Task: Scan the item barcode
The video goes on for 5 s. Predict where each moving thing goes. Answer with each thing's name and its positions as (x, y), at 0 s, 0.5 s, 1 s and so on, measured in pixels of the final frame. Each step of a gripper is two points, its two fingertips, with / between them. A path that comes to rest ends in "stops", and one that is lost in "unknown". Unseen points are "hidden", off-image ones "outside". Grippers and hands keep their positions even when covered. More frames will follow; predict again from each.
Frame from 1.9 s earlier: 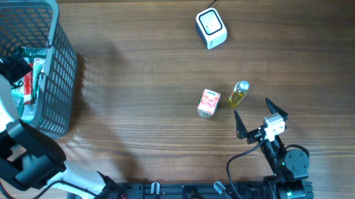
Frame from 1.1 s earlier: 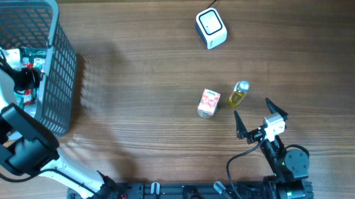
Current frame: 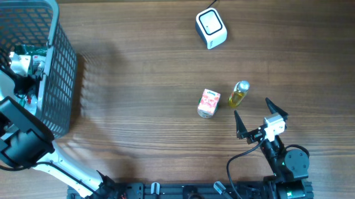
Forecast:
green and white flat packet: (29, 81) (12, 55) (73, 53) (119, 58) (142, 76) (161, 90) stops
robot's left gripper: (33, 86)/(33, 86) (4, 50)/(4, 50) (44, 24)/(45, 24) (137, 64)/(138, 64) (161, 87)/(163, 87) (152, 90)/(174, 94) (116, 59)/(146, 54) (90, 61)/(119, 51) stops

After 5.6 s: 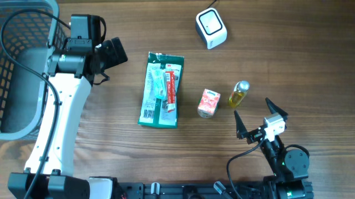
robot's right gripper: (236, 111)/(264, 99) (236, 111)/(263, 100) (245, 111)/(275, 98) (249, 100)/(281, 82) (232, 90)/(254, 83) (224, 84)/(245, 85) (231, 89)/(239, 89) (228, 84)/(249, 85) (233, 82)/(247, 83) (230, 90)/(246, 89) (208, 92)/(225, 90)

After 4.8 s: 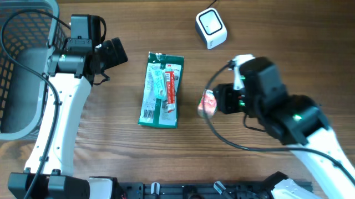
robot's right gripper: (214, 91)/(231, 89) (206, 91)/(225, 88) (212, 90)/(234, 88) (220, 88)/(248, 89) (219, 88)/(249, 89) (219, 89)/(250, 89) (228, 85)/(258, 89) (230, 83)/(258, 89) (233, 82)/(258, 92) (227, 82)/(252, 93) (226, 82)/(251, 93)

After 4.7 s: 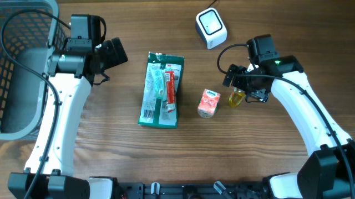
small yellow bottle with silver cap: (239, 95) (239, 95) (239, 95) (239, 95) (239, 95) (239, 95) (239, 95) (242, 92) (240, 87) (229, 88) (209, 99)
robot's right gripper: (226, 82)/(251, 93) (226, 82)/(250, 93) (226, 84)/(250, 94) (229, 85)/(248, 94) (233, 87)/(251, 95) (234, 88)/(250, 94) (234, 89)/(249, 95) (238, 93)/(248, 96) (249, 81)/(257, 83) (238, 86)/(242, 87) (219, 95)/(223, 97)

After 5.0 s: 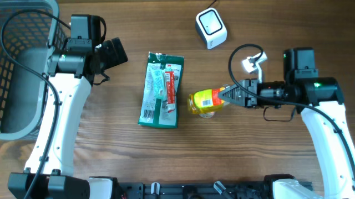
small yellow bottle with silver cap: (209, 99) (194, 103) (192, 104) (191, 104) (190, 104) (190, 104) (190, 104) (190, 104) (190, 104) (190, 103) (190, 98)
robot's right gripper: (219, 95)/(223, 97) (203, 98)/(207, 99) (199, 99)/(203, 100) (199, 99)/(203, 100) (199, 99)/(203, 100) (199, 99)/(203, 100) (199, 99)/(203, 100) (199, 99)/(203, 100) (199, 99)/(203, 100) (200, 98)/(204, 99) (199, 94)/(204, 94)

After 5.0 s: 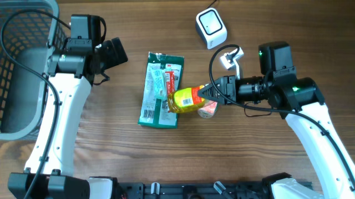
small yellow bottle with silver cap: (190, 98) (197, 86) (220, 25) hidden (219, 7) (219, 9) (218, 13) (218, 17) (250, 39) (282, 62) (297, 78)
robot's right gripper: (199, 94)/(204, 94) (205, 81)/(211, 81) (222, 22)/(233, 22) (212, 3)/outside (208, 7)/outside (208, 13)/(215, 6) (207, 17)/(215, 11) (208, 22)/(215, 16) (216, 19)/(226, 14) (285, 53)/(298, 56) (290, 70)/(301, 75)

